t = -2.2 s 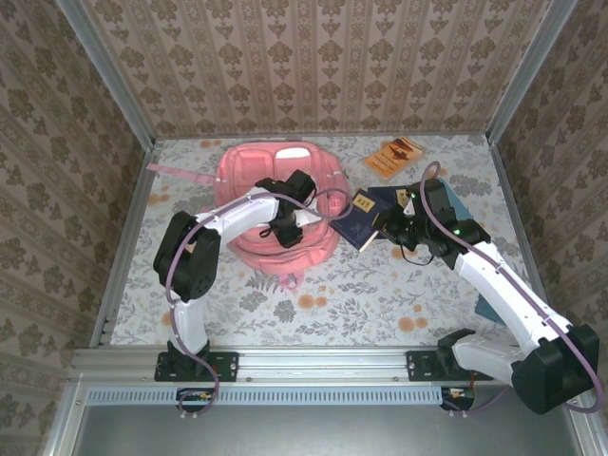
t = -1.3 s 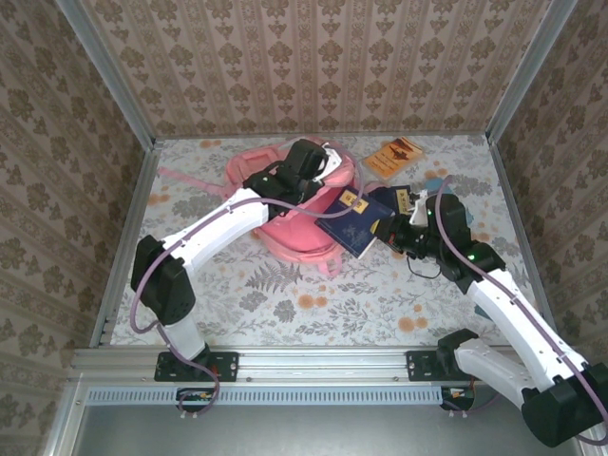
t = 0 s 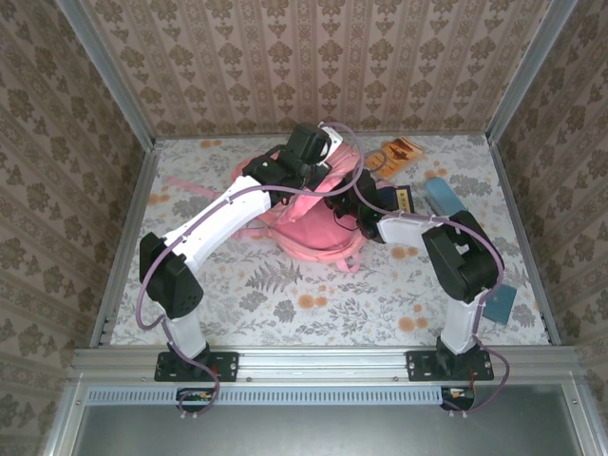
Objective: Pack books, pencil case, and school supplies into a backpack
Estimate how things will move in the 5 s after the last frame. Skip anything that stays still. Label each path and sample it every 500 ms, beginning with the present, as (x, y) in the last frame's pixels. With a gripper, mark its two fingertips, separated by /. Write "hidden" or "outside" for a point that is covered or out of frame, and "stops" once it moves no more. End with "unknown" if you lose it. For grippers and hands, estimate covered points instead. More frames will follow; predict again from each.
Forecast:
pink backpack: (301, 203) (301, 203) (299, 204) (289, 205) (274, 206) (259, 208) stops
navy book with yellow label: (392, 212) (392, 212) (392, 212) (392, 212) (392, 212) (392, 212) (375, 240) (366, 255) stops
robot's left gripper: (314, 155)/(314, 155) (313, 156)/(313, 156) (310, 155)/(310, 155) (281, 169)/(281, 169) (257, 191)/(286, 199) (248, 191)/(284, 193) (261, 196)/(295, 196) (306, 208)/(333, 206) (335, 242)/(354, 237) (340, 257)/(353, 252) (343, 258)/(355, 253)
robot's right gripper: (320, 184)/(320, 186) (311, 180)/(315, 190) (323, 188)/(325, 197) (338, 212)/(347, 222) (364, 206)/(387, 215) (363, 213)/(386, 219) (350, 239)/(373, 246) (359, 236)/(382, 244) (379, 241)/(395, 245) (382, 251)/(393, 254) (379, 254)/(388, 257)

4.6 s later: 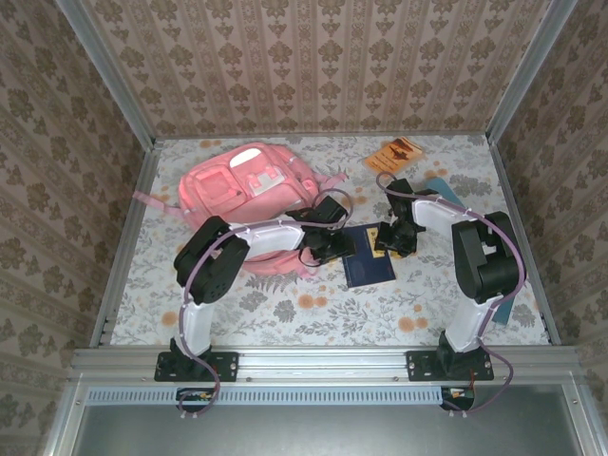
navy book with yellow label: (366, 255) (364, 256) (366, 257) (371, 254) (371, 252) (369, 251) (365, 244) (351, 211) (340, 181) (337, 173) (334, 174)
robot's left gripper: (340, 257)/(353, 252) (343, 258)/(354, 253) (346, 254)/(356, 250) (353, 246)/(360, 243) (361, 243)/(368, 239) (368, 248)/(374, 245) (360, 250)/(362, 250) (342, 211)/(343, 210) (337, 183)/(338, 182) (335, 177)/(336, 175) (333, 177)/(334, 175)
robot's right gripper: (382, 251)/(392, 254) (379, 255)/(387, 257) (381, 259)/(389, 262) (384, 259)/(391, 262) (384, 258)/(391, 261) (381, 255)/(388, 258) (379, 249)/(391, 254) (378, 219)/(396, 236) (362, 189)/(366, 213) (354, 181)/(352, 200) (356, 178)/(354, 189)

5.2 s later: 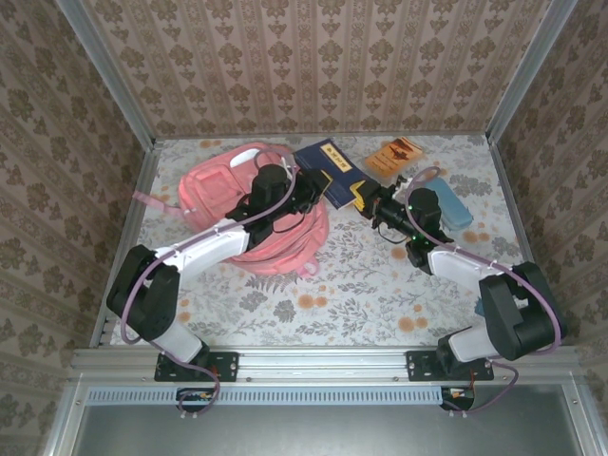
pink backpack: (256, 208) (256, 208) (256, 208) (256, 208) (256, 208) (256, 206) (272, 215) stops
navy book with yellow label: (333, 174) (367, 186) (380, 204) (382, 209) (381, 210) (382, 210) (373, 219) (333, 227) hidden hidden hidden
robot's left gripper: (330, 179)/(332, 176) (286, 209)/(309, 192) (266, 213)/(297, 217) (275, 217)/(294, 227) (277, 220)/(292, 231) (285, 218)/(288, 221) (281, 185)/(281, 185) (286, 180)/(286, 180) (285, 172)/(285, 172) (279, 169)/(279, 169) (275, 169)/(275, 169)
robot's right gripper: (354, 185)/(354, 188) (381, 192)/(382, 193) (396, 211)/(397, 212) (396, 212)/(397, 213) (395, 214)/(397, 215) (396, 214)/(398, 216) (390, 222)/(391, 223) (351, 230)/(352, 231) (313, 204)/(314, 205) (288, 202)/(290, 203) (289, 200)/(297, 211)

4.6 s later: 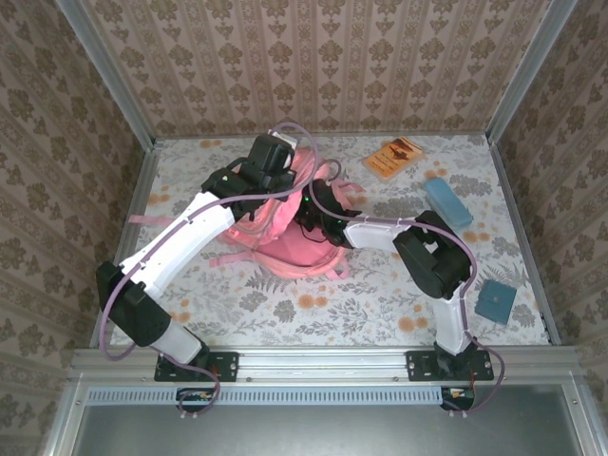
pink backpack: (279, 214) (274, 215) (269, 215) (260, 217) stops
orange paperback book: (393, 158) (393, 158) (393, 158) (393, 158) (393, 158) (393, 161) (390, 184) (385, 234) (385, 242) (385, 249) (384, 249)
robot's left gripper: (278, 169)/(278, 169) (275, 169)/(275, 169) (275, 181)/(275, 181) (257, 202)/(284, 208) (248, 204)/(282, 206) (250, 206)/(284, 207) (254, 208)/(287, 208) (270, 209)/(302, 207) (323, 219)/(349, 218) (357, 243)/(371, 240) (365, 249)/(375, 246)
robot's right gripper: (287, 201)/(289, 203) (293, 200)/(301, 211) (318, 207)/(325, 217) (364, 181)/(383, 197) (373, 156)/(389, 168) (371, 154)/(386, 167) (371, 184)/(387, 196) (369, 242)/(386, 252) (391, 234)/(412, 242) (396, 247)/(411, 252) (392, 247)/(405, 252)

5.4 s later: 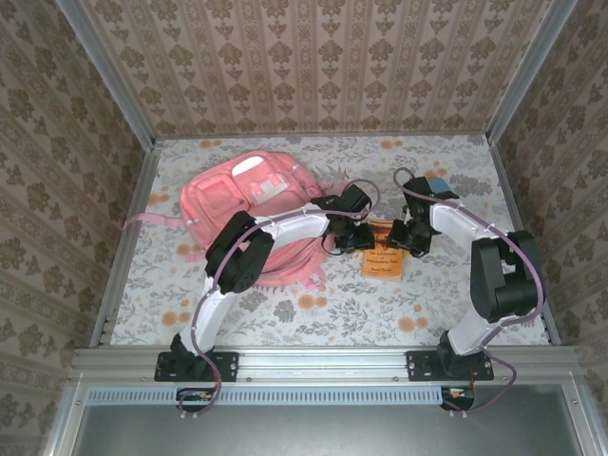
orange paperback book: (383, 249) (383, 248) (382, 234) (359, 208) (344, 200) (338, 199) (317, 191) (301, 174) (299, 176) (308, 182) (356, 191)
robot's left gripper: (368, 249)/(374, 248) (368, 249)/(374, 248) (354, 227)/(373, 223) (321, 208)/(344, 201) (331, 198)/(345, 190) (335, 192)/(337, 190) (305, 181)/(308, 178) (292, 171)/(294, 167) (291, 171)/(292, 166) (285, 186)/(289, 170) (255, 216)/(280, 199)
robot's right gripper: (392, 248)/(403, 251) (395, 245)/(399, 246) (399, 226)/(400, 226) (376, 206)/(376, 206) (363, 199)/(363, 199) (360, 199)/(368, 204) (358, 205)/(371, 222) (323, 189)/(326, 211) (312, 182)/(312, 201) (320, 190)/(321, 195) (365, 200)/(368, 204)

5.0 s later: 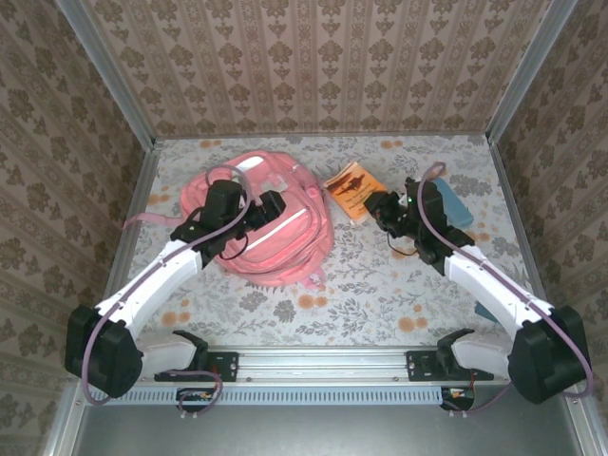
pink backpack: (258, 218) (258, 218) (258, 218) (258, 218) (257, 215) (273, 223) (277, 223) (281, 220) stops
orange paperback book: (356, 191) (371, 207) (371, 209) (372, 211) (373, 213) (365, 211) (343, 218) (311, 218) hidden hidden hidden
robot's left gripper: (255, 216)/(280, 200) (271, 217)/(302, 223) (278, 229)/(297, 239) (280, 226)/(298, 241) (290, 227)/(293, 230) (281, 186)/(282, 187) (283, 180)/(284, 181) (287, 179)/(288, 179) (286, 176)/(286, 176) (286, 175)/(286, 175) (293, 177)/(293, 178)
robot's right gripper: (366, 200)/(369, 204) (381, 214)/(385, 217) (381, 214)/(385, 218) (382, 216)/(386, 220) (383, 219)/(387, 223) (379, 220)/(382, 223) (355, 224)/(358, 227) (317, 224)/(320, 227) (288, 205)/(293, 212) (298, 207)/(306, 219) (337, 204)/(345, 215)

